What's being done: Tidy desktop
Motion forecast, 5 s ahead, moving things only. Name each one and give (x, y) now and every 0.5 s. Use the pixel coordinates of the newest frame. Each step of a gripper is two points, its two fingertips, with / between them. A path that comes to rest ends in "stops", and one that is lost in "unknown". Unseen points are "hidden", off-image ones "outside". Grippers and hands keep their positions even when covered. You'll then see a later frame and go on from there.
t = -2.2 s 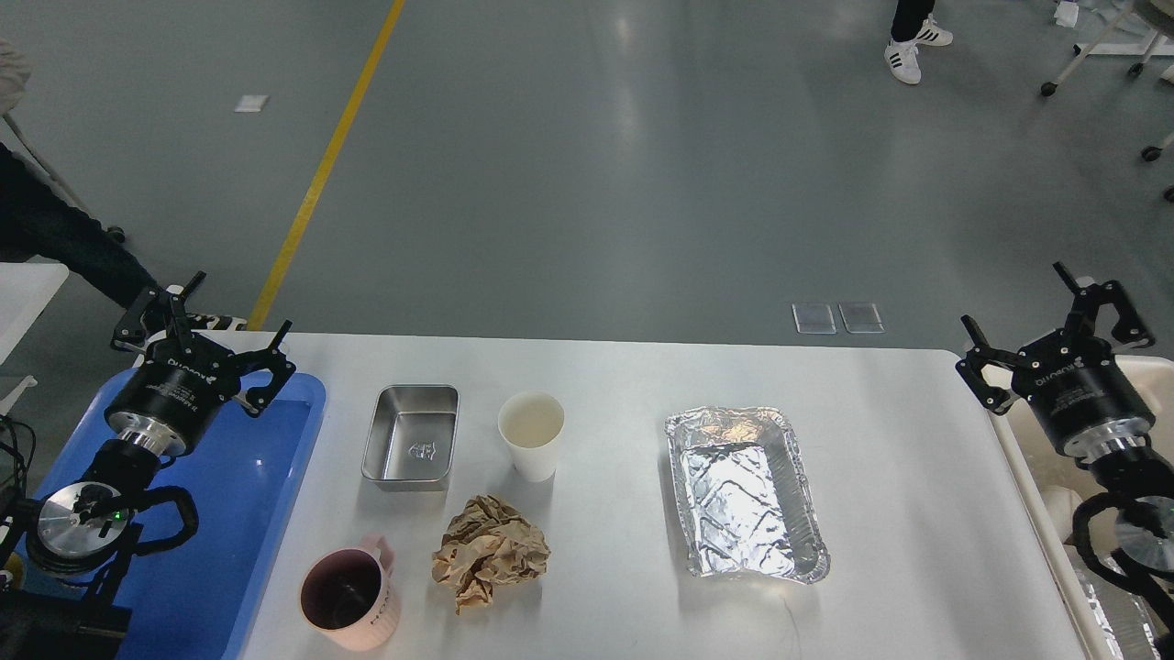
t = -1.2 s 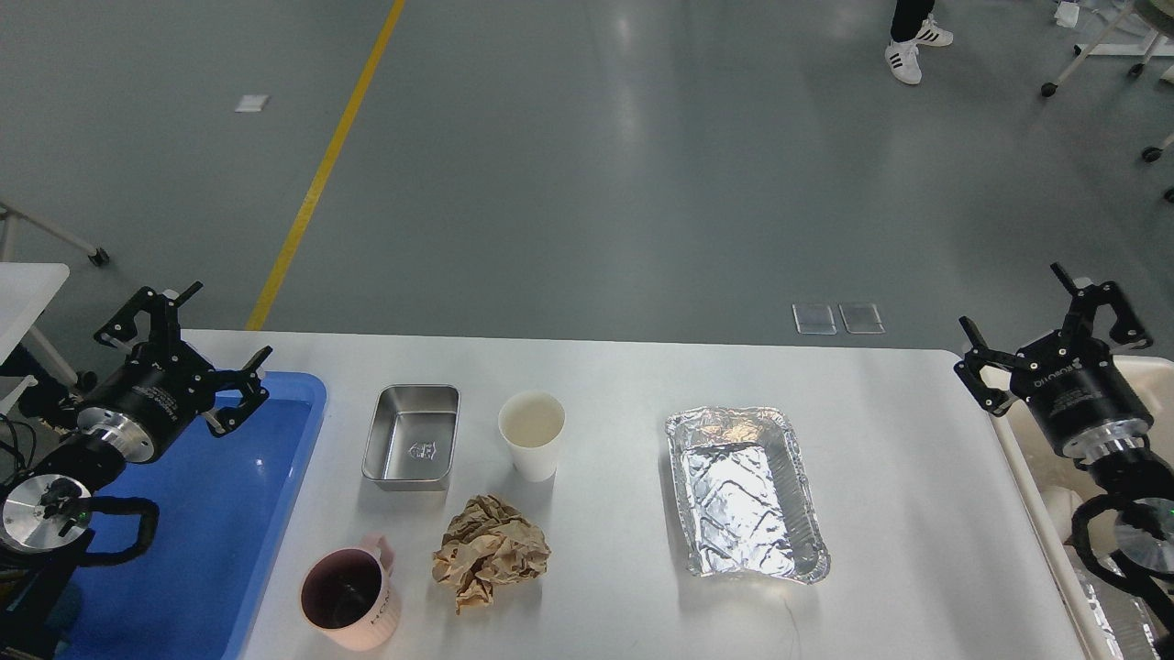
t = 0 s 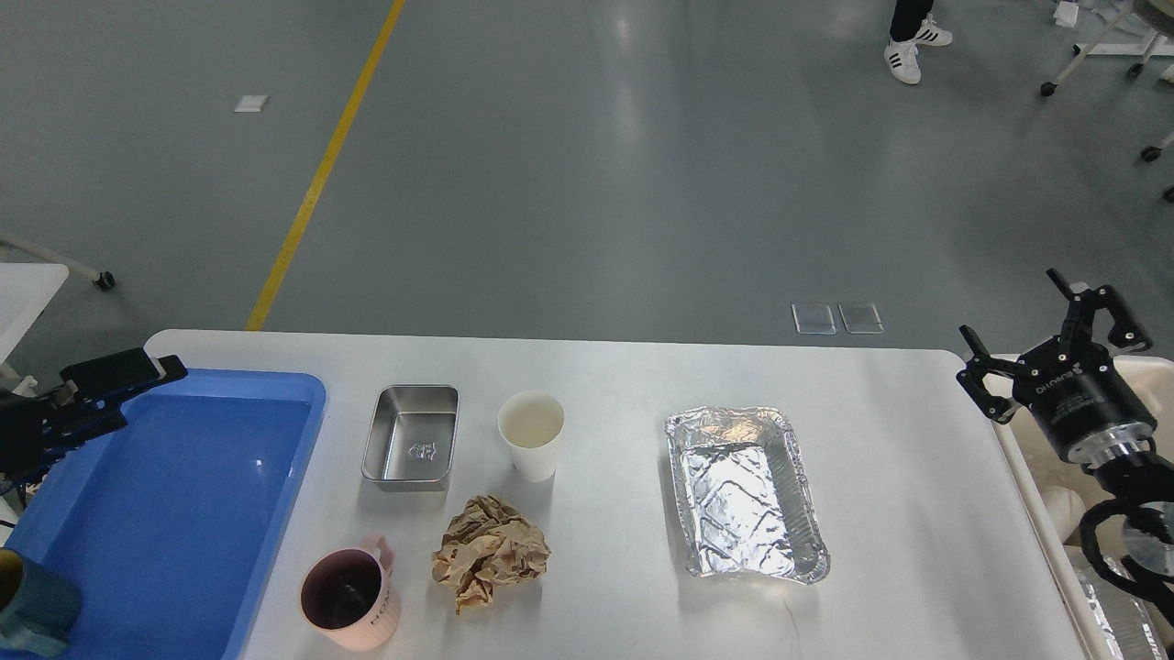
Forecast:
pink mug: (350, 598) (350, 598) (350, 598) (350, 598) (350, 598) (361, 605) (329, 508) (249, 435) (157, 521) (100, 569) (110, 591)
robot's left gripper: (183, 364)/(127, 411) (190, 419)/(131, 463) (292, 541)/(232, 556) (311, 563)/(252, 575) (339, 584)/(304, 588) (327, 593)/(325, 593) (309, 494)/(307, 494) (204, 383)/(201, 383) (120, 525)/(117, 525) (62, 575)/(57, 576) (101, 583)/(34, 603)
robot's right gripper: (1045, 265)/(966, 316) (1042, 267)/(964, 320) (1043, 264)/(969, 320) (1060, 256)/(984, 312) (1062, 254)/(984, 310) (1068, 247)/(988, 302) (1065, 241)/(985, 297) (1084, 235)/(1005, 293) (1081, 236)/(1002, 294) (1074, 241)/(997, 299) (1073, 243)/(996, 301)

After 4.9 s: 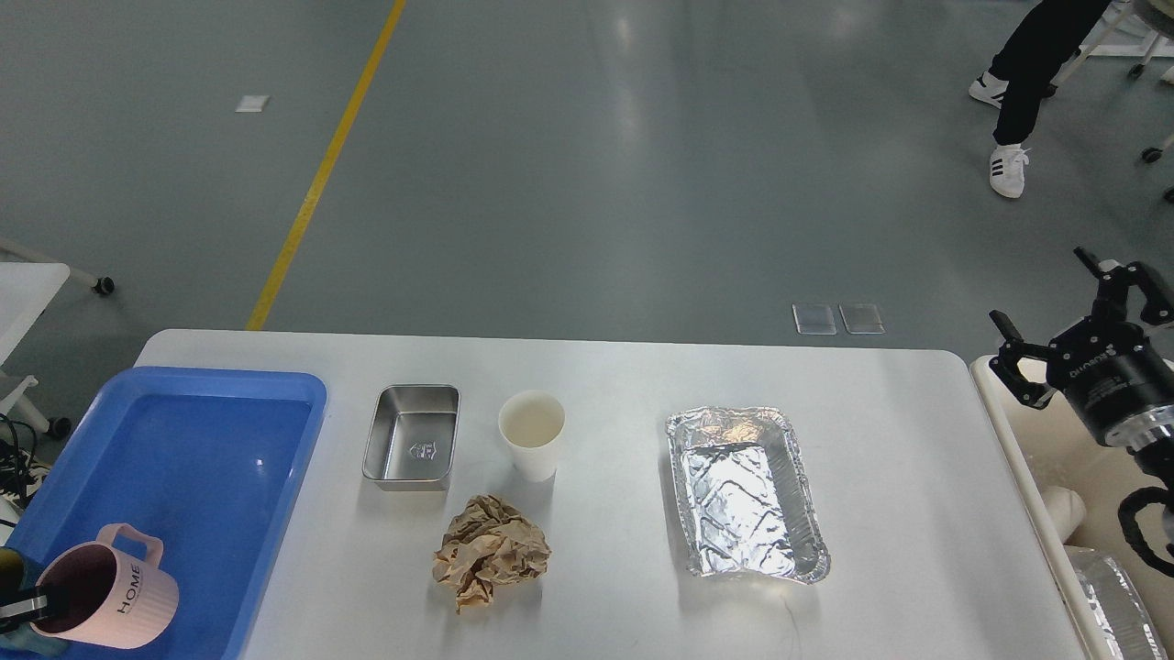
pink mug: (106, 590) (119, 594) (132, 598) stops
small steel tray: (411, 436) (411, 436) (411, 436) (411, 436) (411, 436) (411, 436) (411, 436) (411, 436) (411, 436) (410, 424) (386, 368)
robot's left gripper: (74, 589)/(52, 595) (109, 574)/(27, 599) (227, 462)/(164, 471) (200, 356)/(133, 357) (189, 381)/(121, 388) (293, 371)/(234, 385) (373, 411)/(318, 428) (371, 442)/(326, 451) (381, 448)/(349, 453) (368, 447)/(368, 447) (351, 378)/(351, 378)

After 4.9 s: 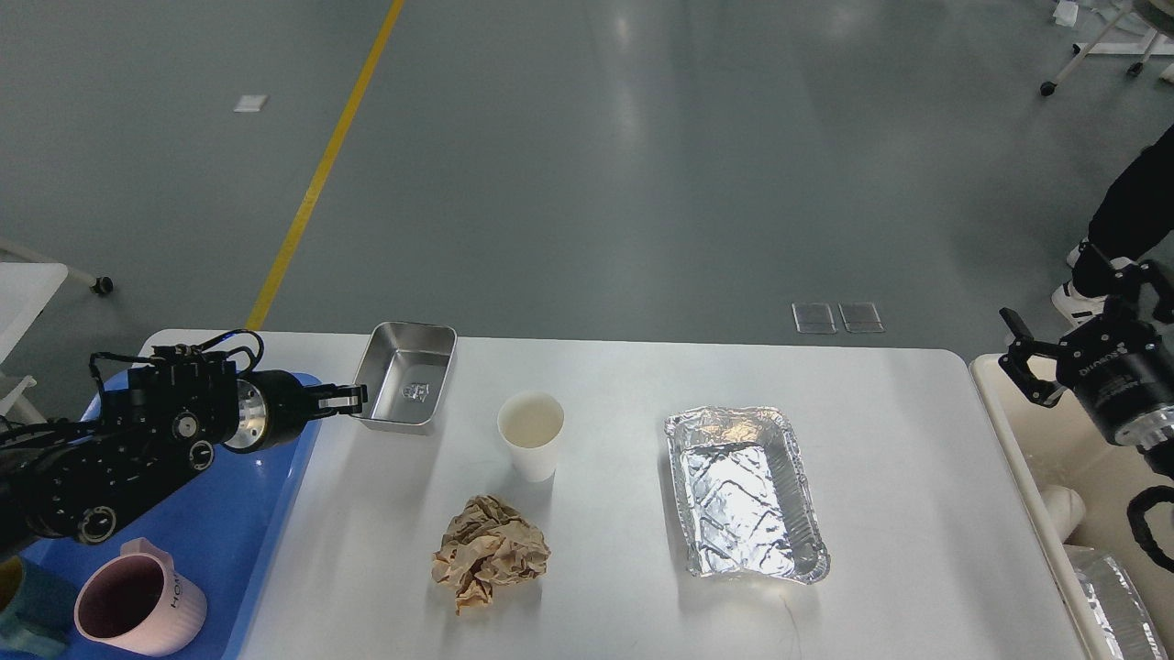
small steel tray: (405, 374) (229, 318) (153, 343) (168, 405) (218, 445) stops
robot's left gripper: (360, 386)/(360, 386) (156, 325)/(156, 325) (97, 360)/(95, 361) (114, 428)/(110, 429) (179, 443)/(117, 467) (161, 321)/(125, 377) (205, 209)/(231, 283) (232, 229)/(306, 278) (211, 303)/(290, 338) (237, 312)/(314, 345) (245, 319)/(321, 350)
robot's right gripper: (1085, 240)/(1007, 299) (1070, 244)/(993, 302) (1071, 244)/(994, 302) (1075, 246)/(998, 304) (1079, 247)/(1002, 306) (1076, 248)/(1000, 306) (1061, 249)/(998, 313) (1032, 255)/(1003, 324) (964, 264)/(999, 303) (1029, 342)/(1100, 333) (1047, 410)/(1119, 364)

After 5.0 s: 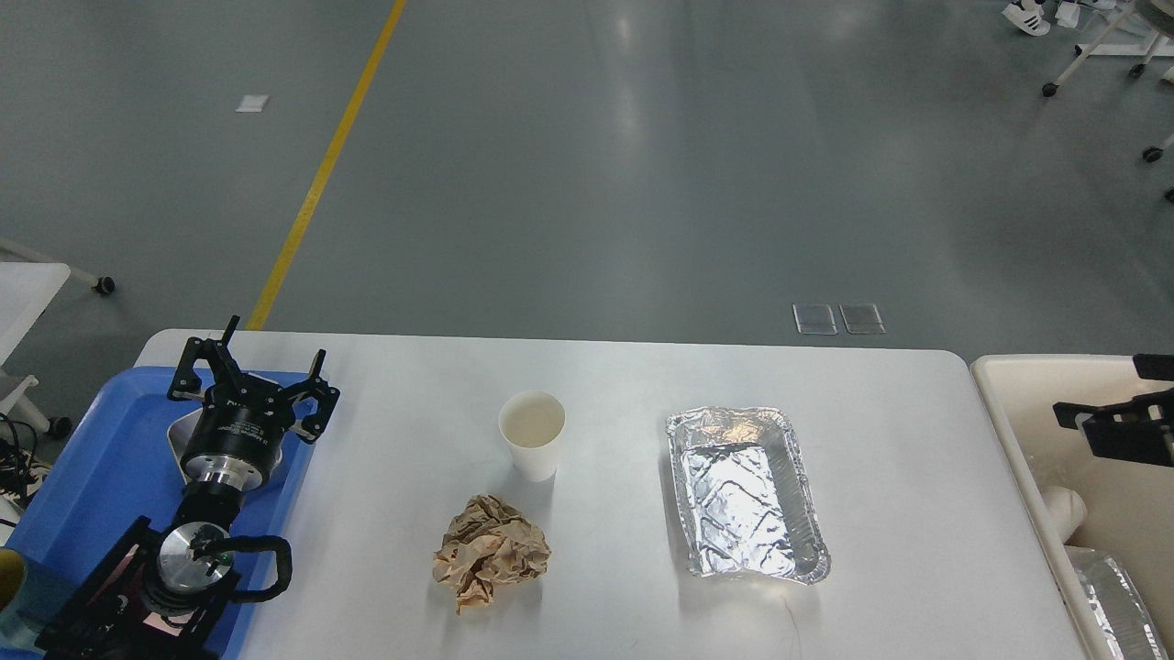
robot's left gripper: (245, 319)/(321, 350) (255, 312)/(331, 345) (279, 318)/(350, 353) (287, 321)/(358, 357) (301, 322)/(369, 361) (314, 327)/(380, 367) stops
robot's right gripper: (1047, 408)/(1119, 363) (989, 451)/(1051, 408) (942, 445)/(1004, 440) (909, 485)/(970, 518) (822, 574)/(881, 622) (762, 575)/(811, 632) (732, 538)/(769, 601) (733, 530)/(764, 589) (739, 532)/(766, 576) (758, 534)/(780, 568) (763, 559)/(763, 559)

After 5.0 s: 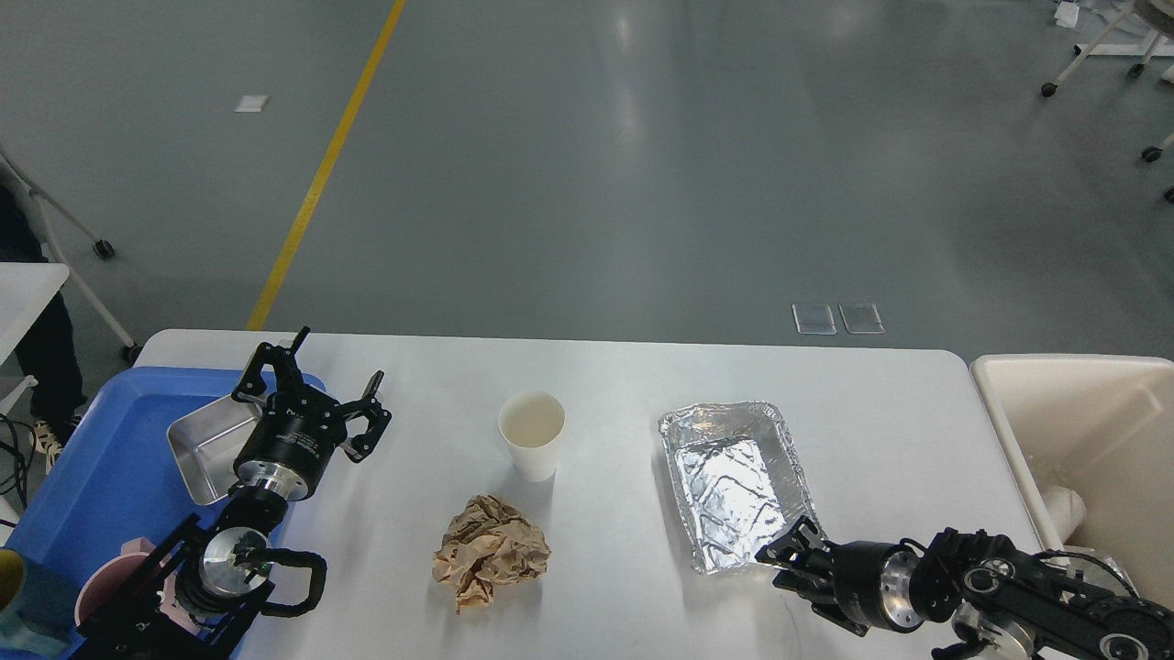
aluminium foil tray: (739, 486) (696, 535) (797, 519) (812, 487) (803, 446) (725, 430) (710, 442) (715, 444) stops
robot's left gripper: (314, 331)/(379, 371) (313, 331)/(379, 371) (315, 329)/(380, 369) (312, 326)/(377, 366) (302, 325)/(367, 366) (301, 323)/(365, 366) (303, 322)/(366, 366) (303, 323)/(366, 367) (314, 315)/(374, 362) (267, 301)/(279, 369) (132, 352)/(82, 399)
robot's right gripper: (763, 559)/(764, 559) (760, 565)/(760, 565) (854, 534)/(854, 534) (968, 480)/(968, 480) (893, 436)/(893, 436) (797, 401)/(797, 401) (780, 422)/(780, 422) (795, 433)/(795, 433) (803, 452)/(803, 452) stops

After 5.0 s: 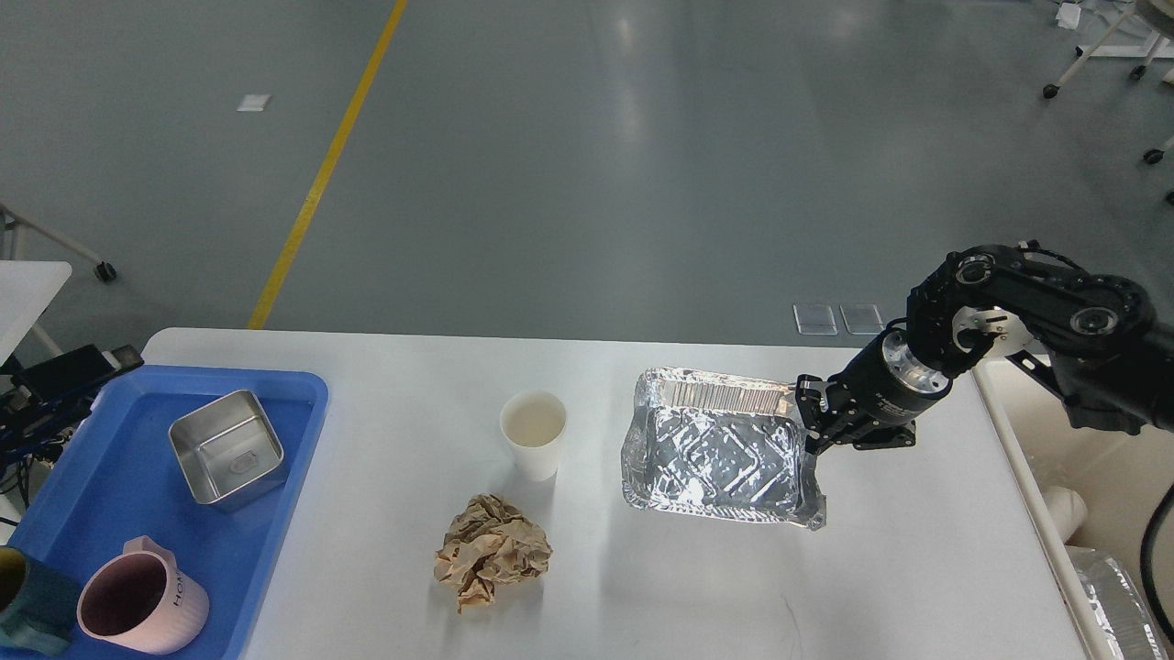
white paper cup: (532, 434) (532, 434) (532, 434) (532, 434) (532, 434) (532, 434) (532, 434) (536, 433) (495, 419) (365, 408) (438, 320)
robot's left gripper: (121, 351)/(70, 397) (136, 369)/(79, 406) (217, 390)/(162, 413) (258, 366)/(208, 395) (411, 371)/(360, 388) (488, 393)/(442, 404) (513, 416)/(482, 422) (504, 432)/(501, 432) (487, 409)/(485, 409) (339, 400)/(335, 400) (392, 294)/(388, 294)

